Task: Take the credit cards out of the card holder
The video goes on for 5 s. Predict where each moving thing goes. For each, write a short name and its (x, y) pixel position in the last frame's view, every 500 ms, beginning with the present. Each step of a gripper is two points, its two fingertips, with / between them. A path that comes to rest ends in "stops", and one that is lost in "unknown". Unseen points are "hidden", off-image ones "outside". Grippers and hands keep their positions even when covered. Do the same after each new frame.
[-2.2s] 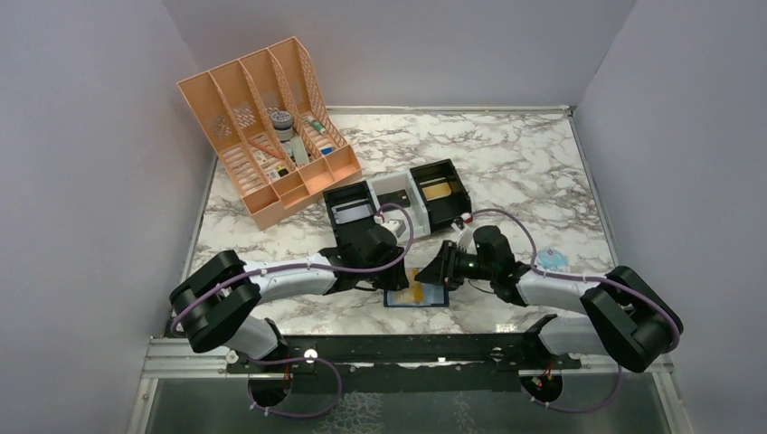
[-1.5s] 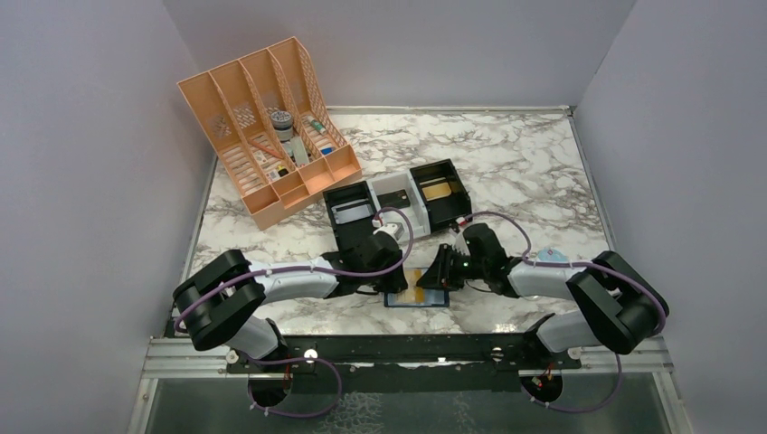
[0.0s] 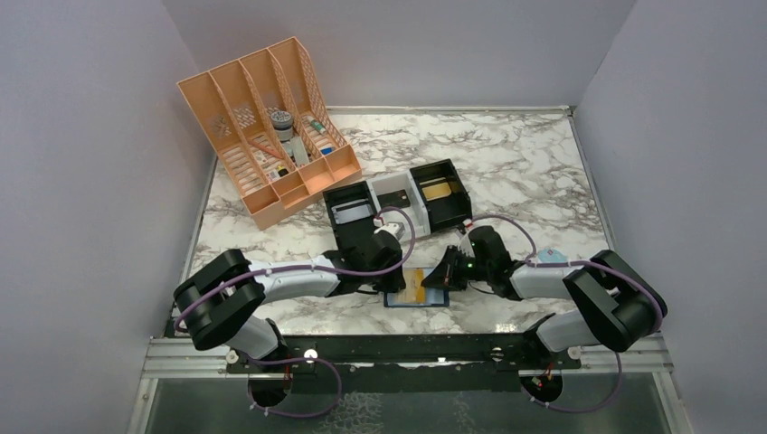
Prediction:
gold credit card: (413, 287) (414, 287) (414, 287) (415, 287) (416, 287) (428, 266) (443, 240) (454, 215) (444, 197) (435, 203) (435, 205)
robot's left gripper: (401, 285)/(405, 286) (403, 285)/(406, 285) (404, 284)/(407, 284) (404, 284)/(407, 284) (405, 284)/(407, 284) (405, 284)/(407, 284) (398, 279)/(412, 282) (380, 254)/(409, 258) (359, 253)/(390, 252) (355, 253)/(387, 252) (353, 258)/(385, 256)
robot's right gripper: (423, 283)/(423, 284) (419, 286)/(419, 286) (420, 285)/(422, 286) (415, 284)/(417, 286) (414, 286)/(417, 287) (421, 285)/(421, 285) (435, 260)/(435, 260) (460, 211)/(460, 211) (446, 200)/(446, 200) (435, 207)/(435, 207) (435, 212)/(435, 212)

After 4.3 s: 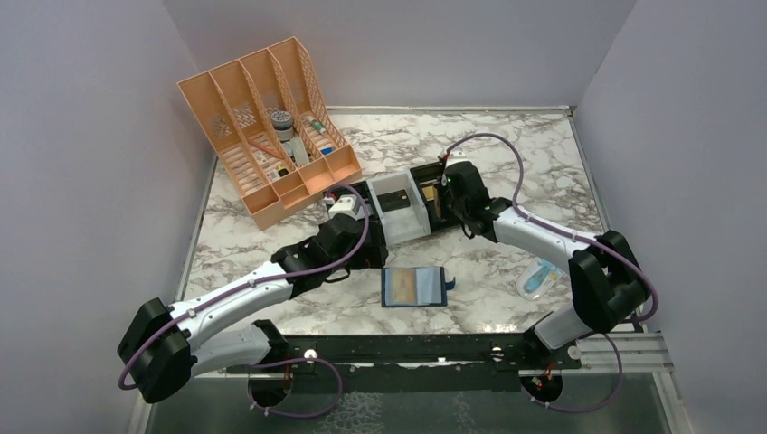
robot's right gripper: (439, 203)/(439, 203) (432, 214)/(432, 214) (445, 194)/(445, 194) (443, 190)/(443, 190) (437, 190)/(437, 190) (435, 198)/(435, 196) (435, 204)/(438, 196) (434, 194)/(440, 186) (431, 204)/(441, 202) (433, 212)/(438, 211) (433, 210)/(438, 209)

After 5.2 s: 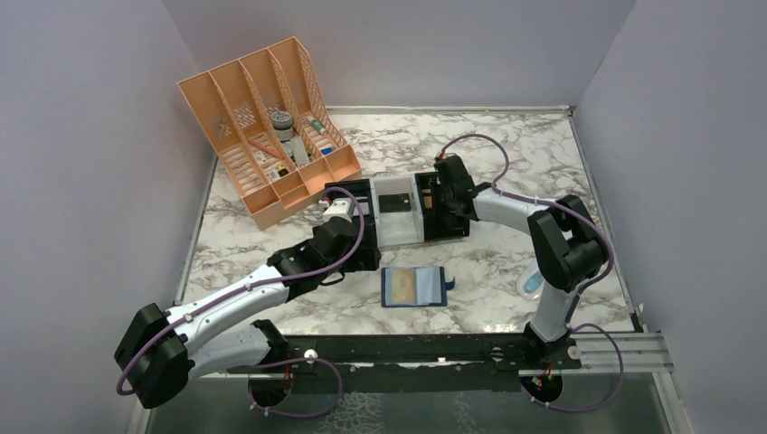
robot's left gripper: (347, 255)/(380, 254) (347, 255)/(380, 254) (347, 255)/(379, 253) (341, 249)/(370, 242) (344, 233)/(374, 225) (334, 246)/(364, 239) (336, 251)/(367, 247) (352, 261)/(381, 262) (371, 276)/(396, 277) (389, 285)/(409, 286) (394, 290)/(411, 291)
robot's right gripper: (434, 210)/(439, 210) (433, 205)/(438, 205) (439, 200)/(452, 199) (416, 261)/(429, 257) (406, 282)/(420, 277) (399, 282)/(413, 277) (403, 277)/(407, 276) (406, 281)/(406, 281) (410, 280)/(410, 280) (414, 279)/(414, 279) (417, 274)/(417, 274)

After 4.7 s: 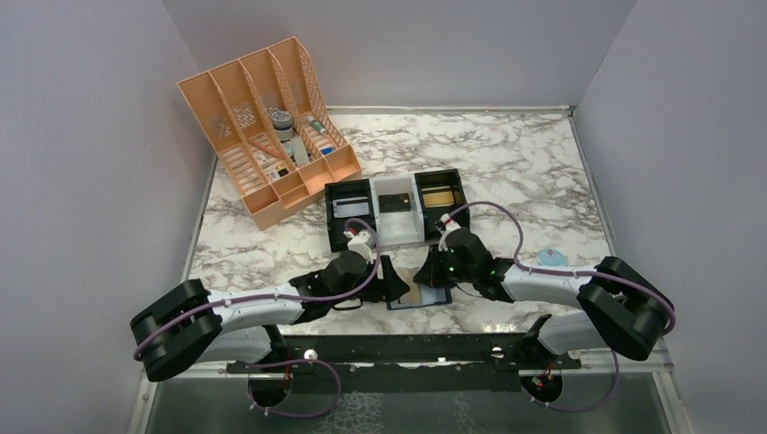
gold credit card with black stripe: (407, 288) (410, 283) (410, 284) (410, 284) (411, 284) (415, 284) (422, 283) stops
robot's left gripper: (390, 287)/(409, 288) (400, 290)/(414, 291) (408, 289)/(415, 289) (409, 288)/(417, 288) (424, 283)/(436, 284) (420, 284)/(438, 287) (421, 286)/(437, 289) (423, 286)/(437, 288) (424, 284)/(438, 286) (421, 283)/(436, 285) (417, 284)/(434, 286)
robot's right gripper: (415, 278)/(415, 278) (417, 274)/(417, 274) (417, 275)/(417, 275) (421, 266)/(427, 266) (443, 251)/(453, 252) (439, 256)/(448, 256) (433, 272)/(437, 272) (436, 278)/(439, 277) (433, 263)/(438, 263) (433, 278)/(438, 278) (430, 280)/(434, 280)

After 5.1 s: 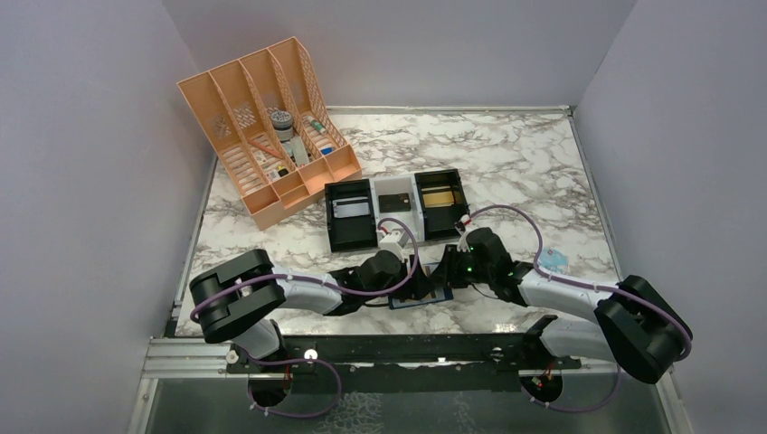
gold credit card with black stripe: (423, 283) (422, 283) (422, 283) (422, 283) (420, 283) (418, 283) (418, 283) (418, 283) (418, 282) (414, 281) (406, 277)
robot's left gripper: (418, 285)/(433, 286) (418, 284)/(427, 284) (416, 284)/(420, 284) (418, 283)/(420, 283) (419, 282)/(419, 282) (416, 283)/(416, 283) (416, 283)/(417, 283) (416, 285)/(419, 285) (421, 282)/(421, 282) (414, 281)/(414, 281) (408, 278)/(408, 278)

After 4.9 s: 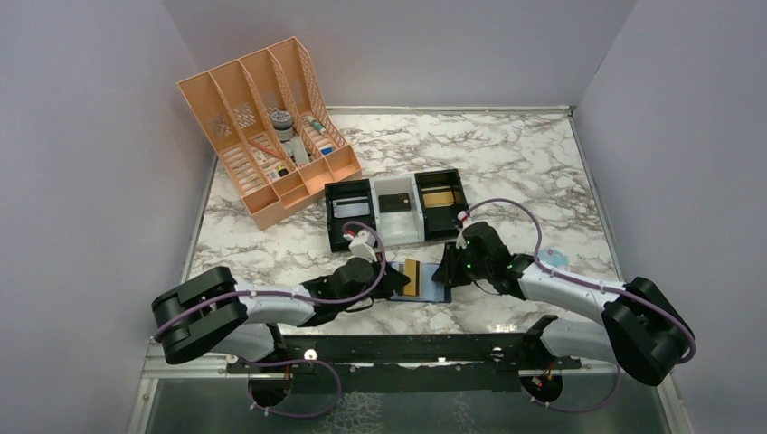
gold credit card with black stripe: (407, 278) (396, 271) (382, 270) (385, 272) (391, 262) (399, 258) (400, 238) (401, 217) stops
robot's left gripper: (409, 278)/(409, 278) (395, 273)/(395, 273) (380, 272)/(380, 272) (384, 275)/(384, 275) (388, 261)/(388, 261) (396, 265)/(396, 265) (392, 224)/(392, 224) (396, 218)/(396, 218) stops
robot's right gripper: (433, 277)/(438, 277) (423, 271)/(427, 270) (412, 285)/(416, 285) (416, 271)/(425, 270) (424, 255)/(434, 255) (418, 254)/(422, 253) (407, 227)/(409, 229) (411, 212)/(412, 215) (416, 206)/(419, 206) (413, 218)/(415, 219) (411, 220)/(411, 220)

